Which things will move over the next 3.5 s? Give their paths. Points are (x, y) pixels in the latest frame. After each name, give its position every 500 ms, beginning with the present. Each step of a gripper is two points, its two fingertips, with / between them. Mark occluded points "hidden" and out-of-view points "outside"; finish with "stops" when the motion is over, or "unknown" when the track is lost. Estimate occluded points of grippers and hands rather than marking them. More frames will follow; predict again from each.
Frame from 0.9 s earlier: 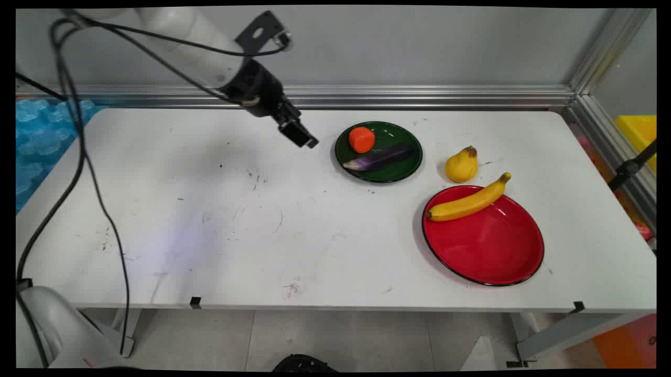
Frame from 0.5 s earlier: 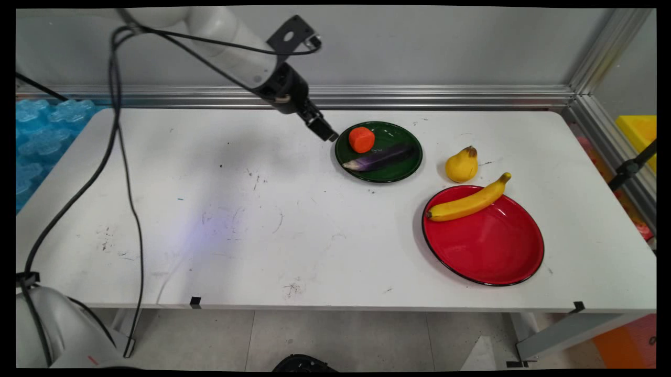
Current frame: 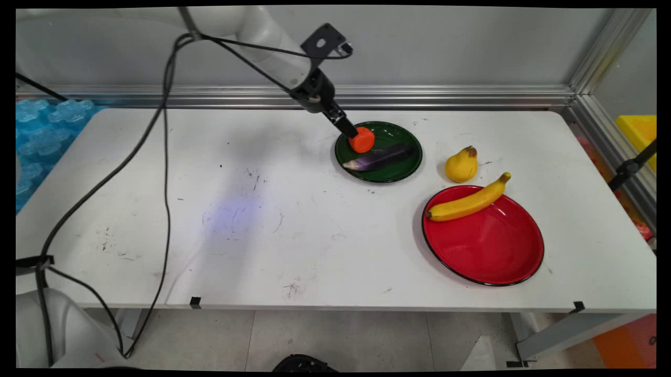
orange fruit: (362, 139) (362, 139) (362, 139) (362, 139) (358, 138) (352, 140) (350, 169) (363, 196)
black robot gripper: (351, 134)/(353, 133) (365, 140)/(362, 132) (367, 142)/(363, 132) (368, 143)/(363, 133) (362, 143)/(359, 133) (354, 148)/(353, 137) (349, 178)/(352, 166) (361, 206)/(364, 194)

